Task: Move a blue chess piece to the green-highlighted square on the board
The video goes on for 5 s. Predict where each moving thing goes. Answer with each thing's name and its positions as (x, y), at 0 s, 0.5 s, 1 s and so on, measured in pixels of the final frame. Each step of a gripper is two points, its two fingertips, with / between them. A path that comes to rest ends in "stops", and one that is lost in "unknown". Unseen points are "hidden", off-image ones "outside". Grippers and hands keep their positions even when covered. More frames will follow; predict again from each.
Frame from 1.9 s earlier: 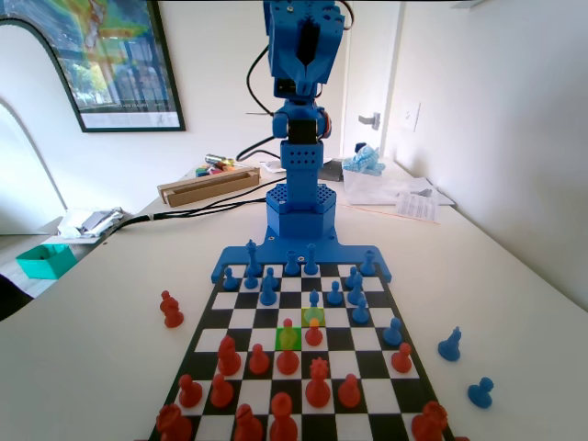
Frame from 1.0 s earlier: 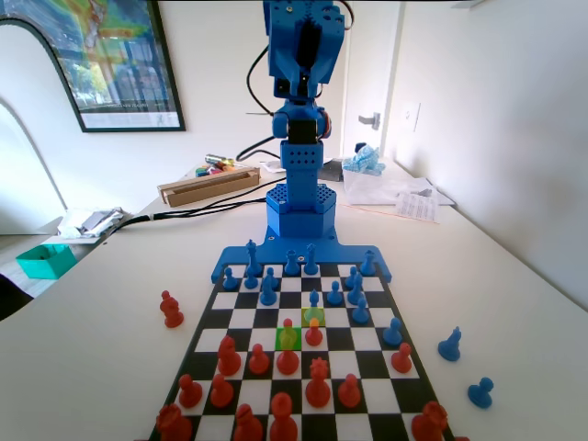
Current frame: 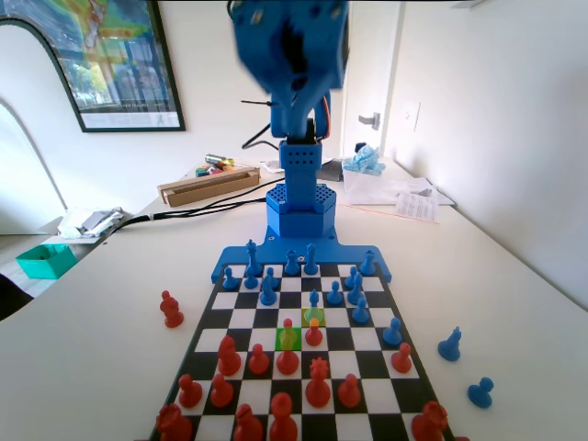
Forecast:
red pawn: (288, 334) (288, 334) (288, 334) (288, 334) (288, 334) (281, 330) (266, 320) (251, 309) (185, 302) (171, 319) (163, 333)
gripper: (285, 171)/(285, 171) (267, 284)/(267, 284) (267, 326)/(275, 331) (276, 337)/(285, 343) (276, 351)/(288, 357) (275, 352)/(286, 358) (283, 346)/(285, 347) (270, 325)/(272, 326) (177, 317)/(178, 318) (162, 328)/(162, 329) (162, 348)/(163, 349)

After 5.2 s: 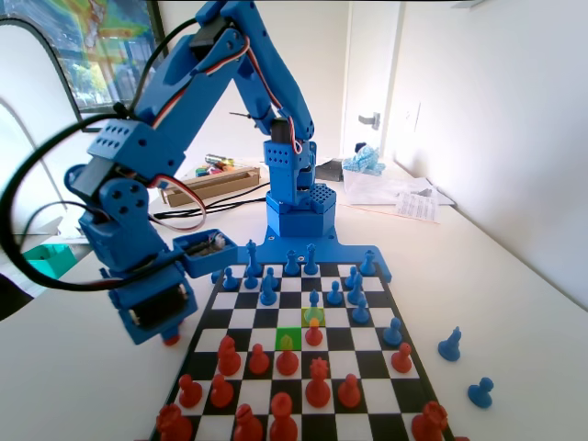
blue chess piece: (313, 309) (313, 309) (313, 309) (313, 309) (313, 309) (313, 309) (313, 308) (307, 307) (293, 308) (289, 326) (288, 330)
gripper: (170, 346)/(172, 349) (176, 342)/(184, 354) (181, 319)/(191, 330) (278, 295)/(293, 302) (311, 301)/(325, 308) (307, 313)/(320, 319) (304, 319)/(312, 323) (303, 321)/(305, 322) (286, 322)/(288, 323) (279, 339)/(282, 341) (280, 347)/(287, 351)

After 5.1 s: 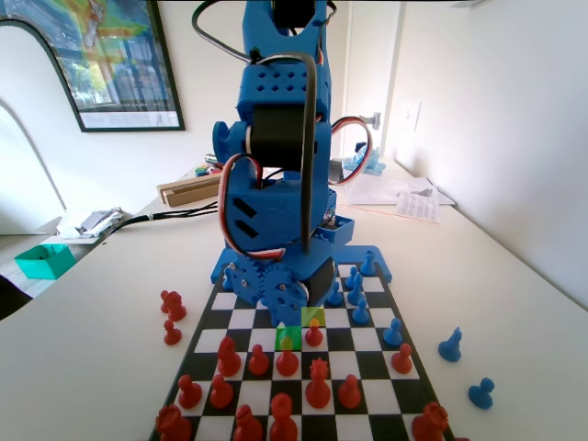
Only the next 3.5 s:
gripper: (280, 347)/(288, 352) (280, 339)/(294, 347) (284, 252)/(296, 254) (293, 156)/(299, 156) (303, 152)/(303, 152) (303, 132)/(303, 132) (298, 115)/(298, 115) (295, 115)/(295, 115)

